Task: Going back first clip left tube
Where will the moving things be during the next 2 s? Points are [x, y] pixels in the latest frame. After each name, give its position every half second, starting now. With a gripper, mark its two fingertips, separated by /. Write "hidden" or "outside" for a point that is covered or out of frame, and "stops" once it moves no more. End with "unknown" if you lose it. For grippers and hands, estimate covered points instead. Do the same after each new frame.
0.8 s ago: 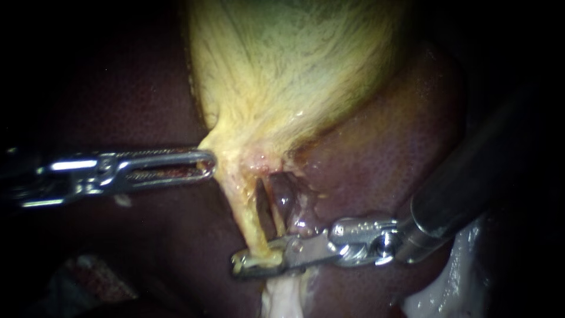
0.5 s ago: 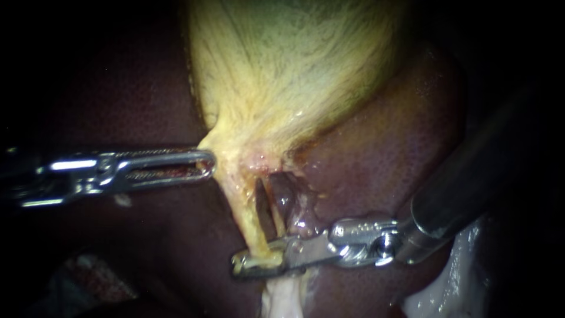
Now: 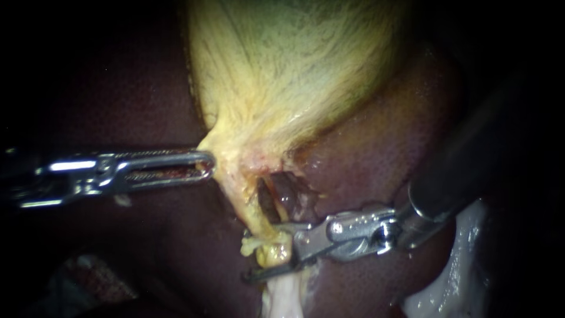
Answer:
thick yellowish duct: [252, 217] [252, 218] [252, 217] [258, 217] [265, 216]
left gripper: [214, 158]/[214, 170] [214, 159]/[214, 170] [213, 157]/[213, 169] [232, 153]/[232, 165] [251, 149]/[250, 161]
right gripper: [247, 235]/[245, 277] [258, 208]/[253, 257] [303, 198]/[301, 253] [317, 193]/[316, 248] [332, 188]/[332, 244]

